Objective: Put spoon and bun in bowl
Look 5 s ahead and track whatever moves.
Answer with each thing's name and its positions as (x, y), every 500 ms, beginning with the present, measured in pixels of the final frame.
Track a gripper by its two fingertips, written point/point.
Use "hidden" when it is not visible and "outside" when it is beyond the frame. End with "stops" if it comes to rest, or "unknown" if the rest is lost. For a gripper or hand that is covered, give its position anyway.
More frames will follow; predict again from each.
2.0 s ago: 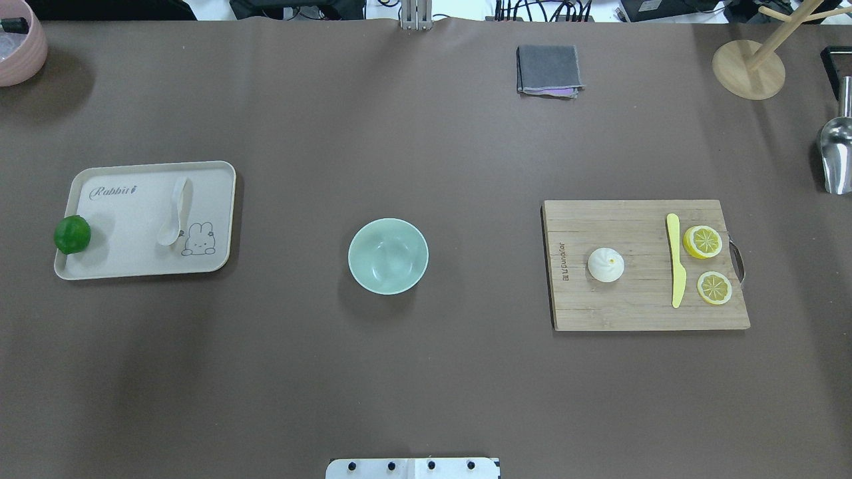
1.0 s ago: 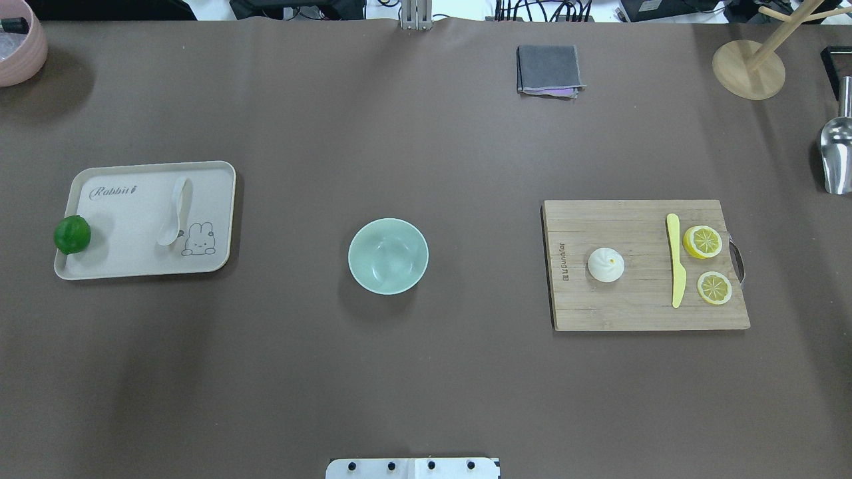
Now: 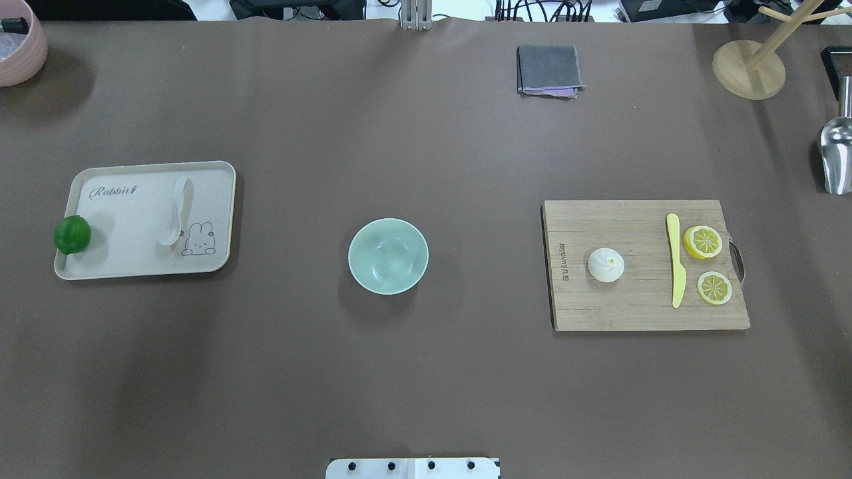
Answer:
white ceramic spoon: (174, 214) (174, 214) (174, 214) (174, 214) (174, 214) (192, 212) (220, 209) (252, 212) (338, 232) (382, 247) (386, 249)
robot's left gripper: outside outside (62, 163)/(112, 167) (138, 170)/(180, 174) (159, 195)/(194, 199) (169, 202)/(184, 204) (199, 194)/(207, 195) (300, 195)/(308, 195) (363, 213)/(372, 213) (367, 218)/(390, 216) (348, 216)/(396, 210)
robot's right gripper: outside outside (824, 199)/outside (730, 216)/(781, 208) (705, 221)/(756, 214) (703, 221)/(754, 214) (685, 219)/(736, 212) (651, 233)/(700, 225) (641, 243)/(689, 233) (622, 246)/(669, 236) (605, 257)/(643, 249)

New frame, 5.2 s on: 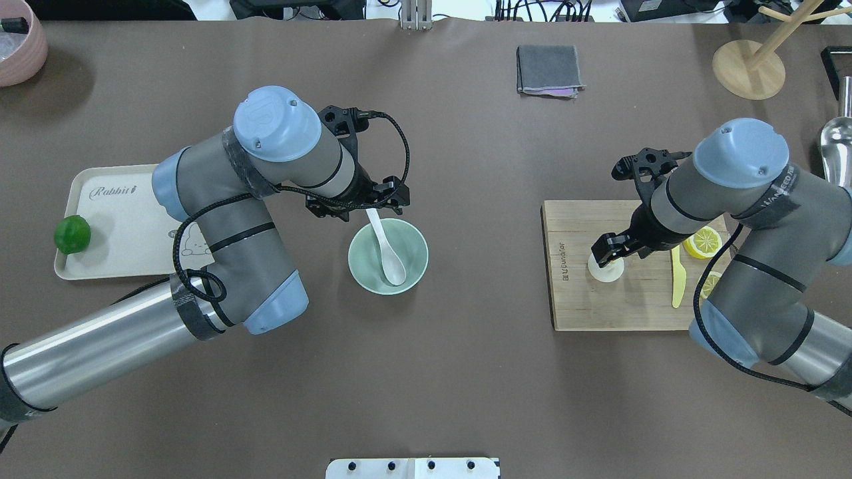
white bun: (606, 265) (605, 264) (591, 259) (494, 238) (418, 244) (407, 266) stops
robot's left gripper: (347, 214)/(395, 209) (345, 213)/(393, 208) (340, 209)/(388, 202) (260, 199)/(308, 199) (190, 191)/(238, 196) (181, 187)/(229, 191) (108, 162)/(156, 173) outside/(13, 154) outside outside outside
robot's right gripper: (603, 262)/(640, 253) (601, 270)/(630, 263) (601, 258)/(606, 257) (499, 240)/(505, 240) (406, 247)/(410, 248) (392, 241)/(430, 244) (505, 205)/(556, 206) (673, 177)/(721, 168) (821, 177)/outside outside outside

